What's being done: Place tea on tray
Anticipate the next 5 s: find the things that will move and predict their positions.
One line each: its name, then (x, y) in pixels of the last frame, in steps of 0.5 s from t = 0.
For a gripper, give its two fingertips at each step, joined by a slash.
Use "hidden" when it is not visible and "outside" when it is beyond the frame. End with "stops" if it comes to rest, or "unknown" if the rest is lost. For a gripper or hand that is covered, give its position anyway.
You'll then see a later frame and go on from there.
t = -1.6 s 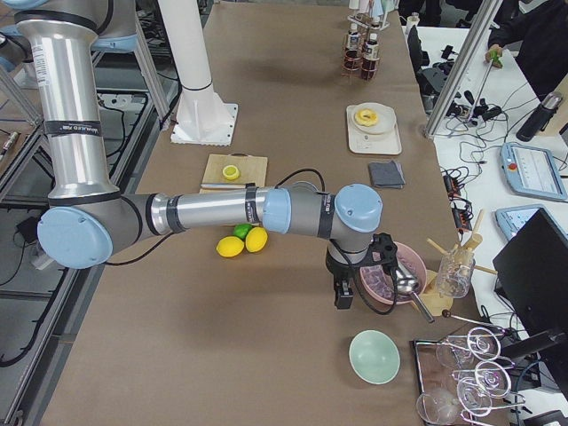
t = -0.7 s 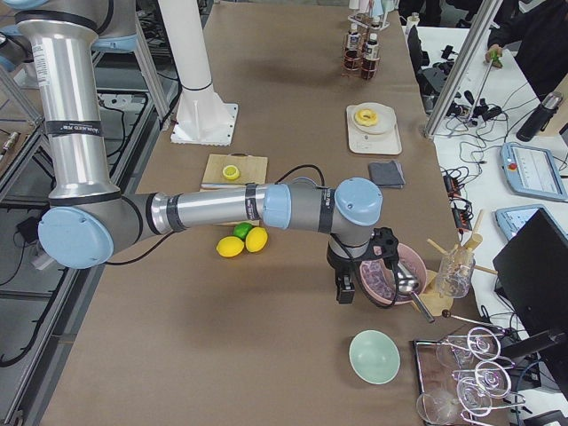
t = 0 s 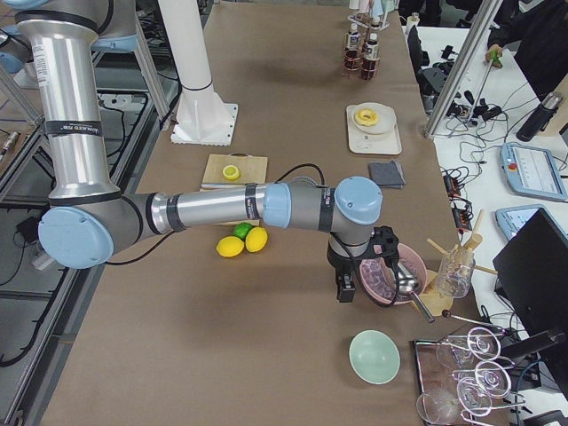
robot's left gripper: outside outside outside outside outside outside outside outside outside/(339, 3) (347, 2)/(344, 10) (349, 10)/(346, 20)

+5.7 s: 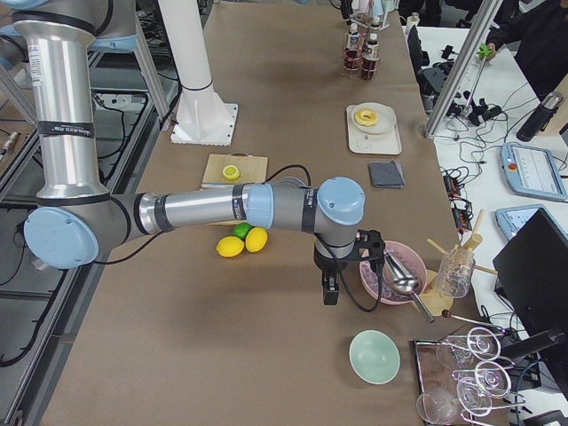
tea bottle with white cap: (352, 48) (352, 48) (352, 48) (352, 48) (353, 44) (353, 31) (354, 18) (342, 27) (326, 49) (318, 70) (311, 91)
robot's left gripper: (352, 16)/(350, 26) (356, 20)/(354, 31) (356, 24)/(354, 33) (355, 26)/(354, 33) (355, 28)/(354, 31) (357, 15)/(357, 19) outside outside (327, 25)/(327, 29) (318, 51)/(318, 55) (314, 69)/(314, 74)

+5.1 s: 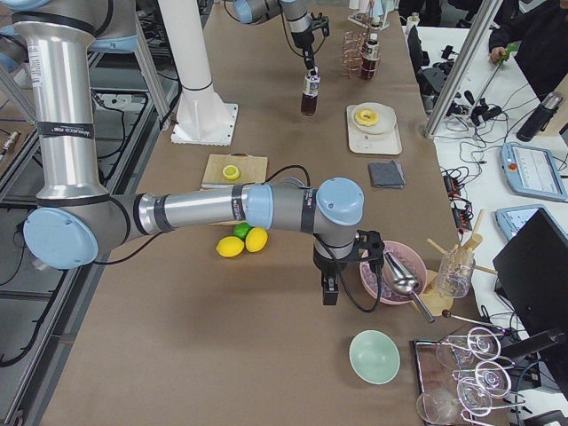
tea bottle with white cap: (310, 94) (306, 100) (302, 105) (300, 109) stops
robot's left gripper: (313, 71)/(313, 76) (303, 82)/(302, 87) (301, 88)/(301, 92) (302, 89)/(301, 94) (302, 85)/(301, 95) (309, 68)/(307, 79) (328, 43)/(324, 55) (340, 19)/(337, 31) (343, 1)/(339, 13) outside/(330, 8) outside
robot's right gripper: (326, 266)/(327, 300) (326, 267)/(327, 300) (325, 267)/(327, 300) (325, 267)/(327, 300) (328, 264)/(330, 297) (340, 239)/(342, 271) (346, 185)/(347, 214) (351, 137)/(352, 162) (346, 110)/(347, 131) (333, 97)/(334, 115) (318, 85)/(319, 101)

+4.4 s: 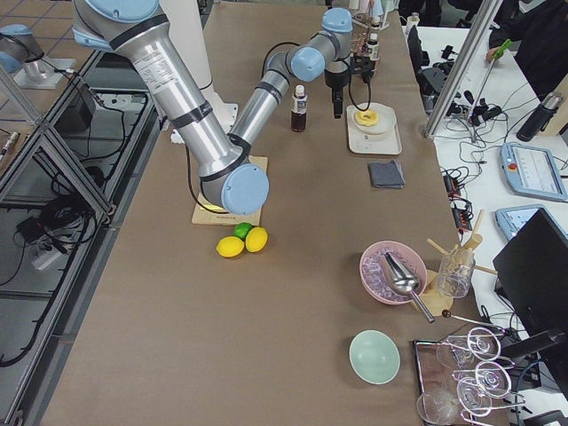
robot's left gripper: outside/(331, 10) outside outside outside outside outside outside/(321, 0) outside/(321, 0) outside/(322, 1) stops
robot's right gripper: (336, 99)/(337, 118) (321, 88)/(322, 105) (308, 70)/(308, 85) (302, 76)/(301, 89) (302, 85)/(302, 94) (301, 84)/(301, 94) (299, 86)/(299, 95) stops

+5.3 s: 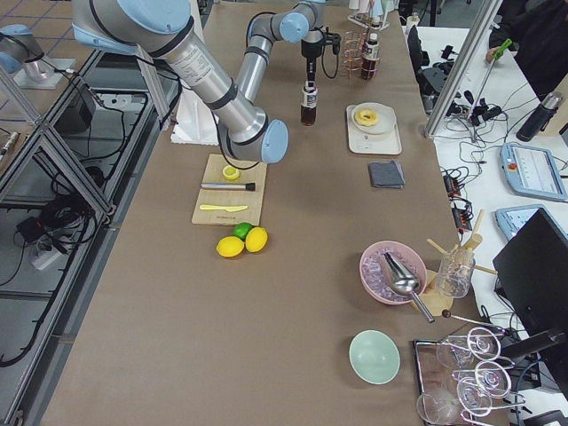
tea bottle with white cap: (309, 103) (337, 108) (365, 112) (371, 118) (375, 124) (377, 129) stops
robot's left gripper: outside/(327, 0) outside/(331, 1) outside/(333, 1) outside/(334, 1) outside/(338, 2) outside/(341, 2) outside/(342, 2) outside/(342, 2) outside/(342, 2) outside/(340, 3) outside/(332, 1)
robot's right gripper: (311, 82)/(311, 87) (335, 79)/(335, 84) (369, 87)/(371, 92) (387, 94)/(388, 99) (387, 103)/(388, 108) (383, 106)/(385, 111) (384, 104)/(387, 114) (381, 85)/(384, 99) (360, 96)/(363, 111) (344, 178)/(354, 195) (321, 245)/(331, 271)

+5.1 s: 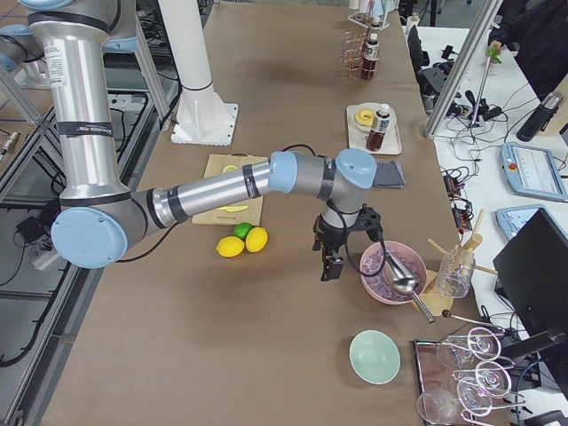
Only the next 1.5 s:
robot's right gripper: (317, 250)/(325, 278) (294, 279)/(298, 312) (291, 283)/(293, 316) (294, 280)/(297, 314)

